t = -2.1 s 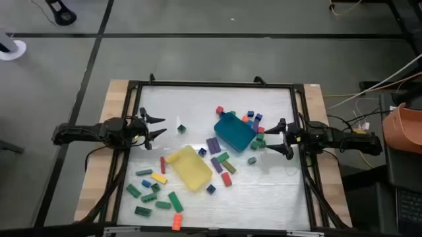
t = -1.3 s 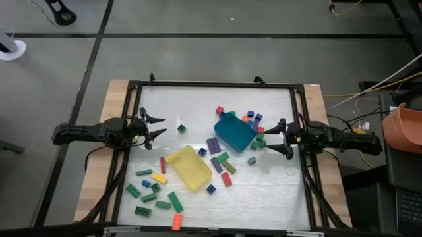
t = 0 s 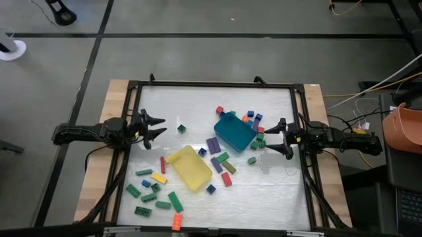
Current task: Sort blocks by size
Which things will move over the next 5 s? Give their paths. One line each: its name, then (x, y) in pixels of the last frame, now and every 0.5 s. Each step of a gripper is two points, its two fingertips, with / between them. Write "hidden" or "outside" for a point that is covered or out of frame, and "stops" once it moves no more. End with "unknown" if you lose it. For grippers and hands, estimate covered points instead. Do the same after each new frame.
small green square brick: (181, 129) (181, 129) (181, 129) hidden hidden hidden hidden hidden hidden (190, 153) (190, 159)
robot's left gripper: (165, 121)/(166, 129) (164, 119)/(165, 126) (166, 114)/(168, 122) (175, 113)/(179, 119) (179, 120)/(184, 125) (178, 123)/(183, 128) (179, 125)/(184, 130) (184, 126)/(186, 128) (192, 125)/(194, 128) (190, 158)/(190, 162) (192, 153)/(191, 161)
robot's right gripper: (266, 146)/(264, 133) (265, 146)/(264, 132) (265, 136)/(266, 123) stops

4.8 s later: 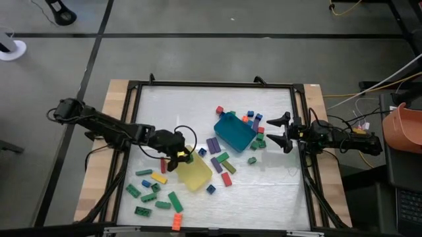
small green square brick: (189, 159) (190, 158) (191, 158) (191, 158) (191, 158) (191, 159) (191, 159) (194, 182) stops
robot's left gripper: (191, 154)/(191, 161) (193, 151)/(191, 159) (194, 152)/(192, 161) (194, 152)/(192, 160) (193, 152)/(192, 160) (193, 153)/(193, 160) (192, 153)/(192, 161) (188, 154)/(187, 162) (162, 155)/(165, 159) (156, 157)/(162, 160) (157, 158)/(163, 161)
robot's right gripper: (266, 135)/(266, 122) (268, 134)/(267, 121) (261, 137)/(259, 123) (229, 137)/(230, 122) (204, 144)/(203, 136) (190, 156)/(190, 154) (189, 159)/(189, 157) (192, 159)/(192, 158) (193, 157)/(193, 156) (200, 146)/(200, 144) (209, 134)/(209, 133)

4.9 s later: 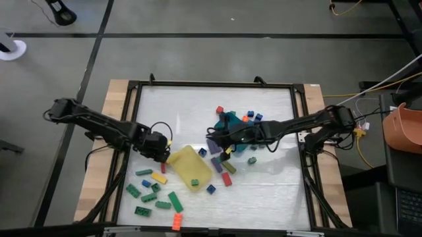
thin red block: (163, 165) (163, 165) (163, 165) (162, 165) (162, 165) (162, 165) (160, 166) (160, 167) (161, 170) (180, 158) (203, 141)
robot's left gripper: (156, 158)/(162, 161) (159, 158)/(165, 161) (158, 159)/(162, 162) (160, 159)/(161, 160) (160, 159)/(160, 160) (159, 158)/(161, 163) (164, 158)/(165, 166) (160, 161)/(160, 168) (159, 166)/(159, 168) (166, 167)/(165, 168) (211, 132)/(211, 135)
robot's right gripper: (207, 136)/(207, 135) (214, 128)/(214, 127) (219, 125)/(220, 124) (227, 117)/(227, 116) (228, 119)/(228, 117) (228, 119)/(229, 118) (236, 120)/(236, 119) (261, 121)/(261, 120) (265, 131)/(266, 130) (262, 145)/(265, 138) (261, 150)/(263, 142)

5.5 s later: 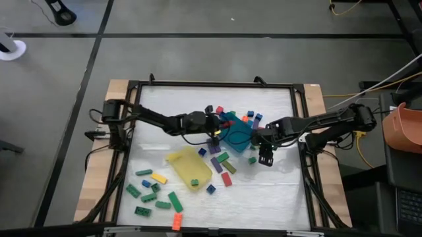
small green square brick: (252, 161) (252, 161) (252, 161) hidden hidden hidden (221, 167) (210, 175) (207, 176) (205, 175) (202, 172)
robot's left gripper: (229, 124)/(230, 127) (232, 120)/(234, 127) (231, 122)/(232, 129) (231, 123)/(232, 130) (224, 125)/(225, 133) (202, 128)/(203, 136) (199, 131)/(200, 138) stops
robot's right gripper: (260, 155)/(262, 147) (256, 160)/(257, 152) (254, 161)/(254, 153) (252, 163)/(252, 155) (251, 163)/(251, 159) (240, 167)/(239, 163) (219, 170)/(216, 166) (209, 178)/(206, 174) (205, 177)/(202, 173) (205, 176)/(201, 171) (206, 171)/(201, 163)

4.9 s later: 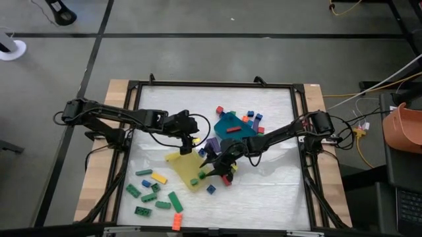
long purple block: (211, 146) (211, 146) (211, 146) (211, 146) (212, 145) (207, 133) (202, 127) (202, 127) hidden hidden hidden
robot's left gripper: (199, 131)/(200, 138) (202, 133)/(202, 141) (210, 136)/(210, 142) (209, 134)/(210, 141) (209, 133)/(210, 139) (202, 122)/(204, 127) (199, 115)/(201, 121) (206, 126)/(203, 132) stops
robot's right gripper: (205, 174)/(200, 166) (221, 155)/(217, 146) (236, 147)/(234, 137) (242, 142)/(240, 132) (247, 139)/(245, 128) (253, 139)/(252, 129) (254, 139)/(253, 129) (262, 136)/(262, 126) (263, 138)/(264, 129) stops

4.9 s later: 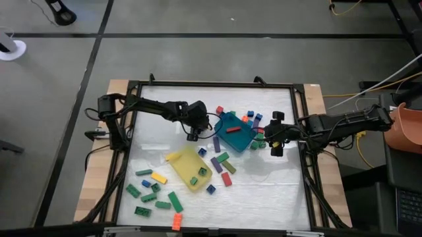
long purple block: hidden hidden (204, 123) (219, 119) (226, 125) (226, 132) stops
robot's left gripper: (205, 124)/(204, 130) (199, 125)/(199, 129) (199, 123)/(199, 125) (221, 121)/(221, 123) (230, 122)/(231, 126) stops
robot's right gripper: (262, 139)/(263, 130) (262, 139)/(263, 130) (264, 142)/(267, 134) (263, 141)/(269, 135) (262, 142)/(267, 137) (260, 143)/(266, 138) (259, 146)/(265, 141) (260, 147)/(265, 141) (258, 149)/(263, 143) (260, 148)/(264, 142) (261, 147)/(265, 141)

